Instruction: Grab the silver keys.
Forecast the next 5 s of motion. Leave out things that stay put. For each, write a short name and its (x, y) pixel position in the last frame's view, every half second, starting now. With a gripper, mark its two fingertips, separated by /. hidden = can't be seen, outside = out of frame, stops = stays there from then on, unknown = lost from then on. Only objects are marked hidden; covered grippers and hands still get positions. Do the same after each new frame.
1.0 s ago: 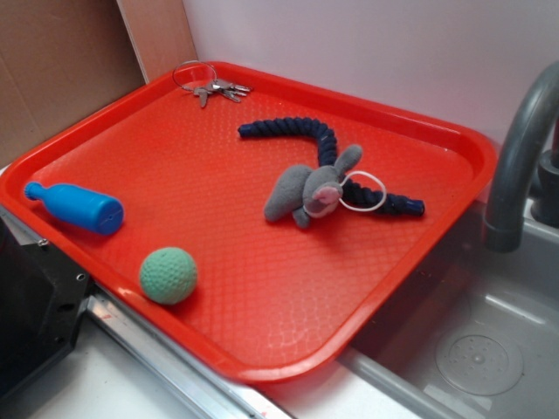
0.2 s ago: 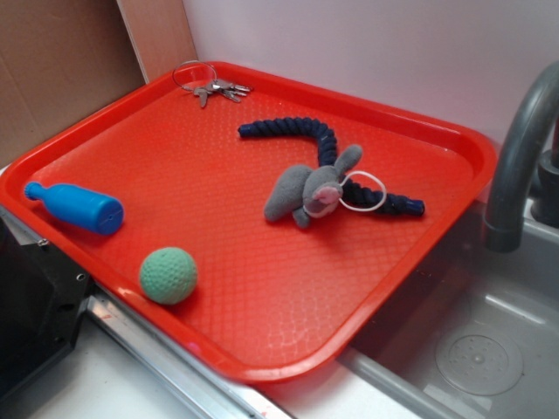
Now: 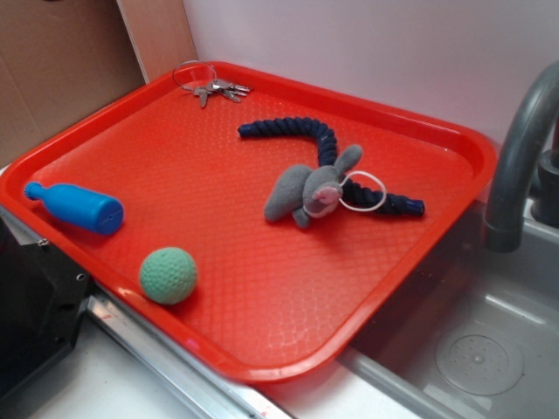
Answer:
robot's right gripper: outside outside/(82, 7) outside/(84, 14) outside/(100, 14) outside/(126, 28) (113, 8)/(129, 37) (134, 41)/(149, 75) (161, 56)/(173, 89) (170, 53)/(182, 84) (178, 56)/(189, 88) (187, 68)/(198, 99)

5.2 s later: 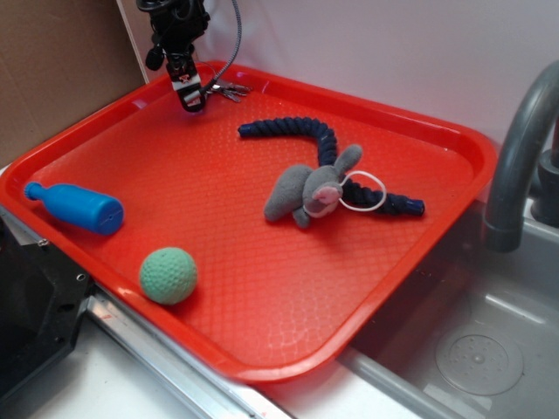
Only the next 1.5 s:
robot's right gripper: (191, 73)/(200, 100) (195, 87)/(199, 98) (196, 89)/(199, 97) (196, 94)/(200, 102)

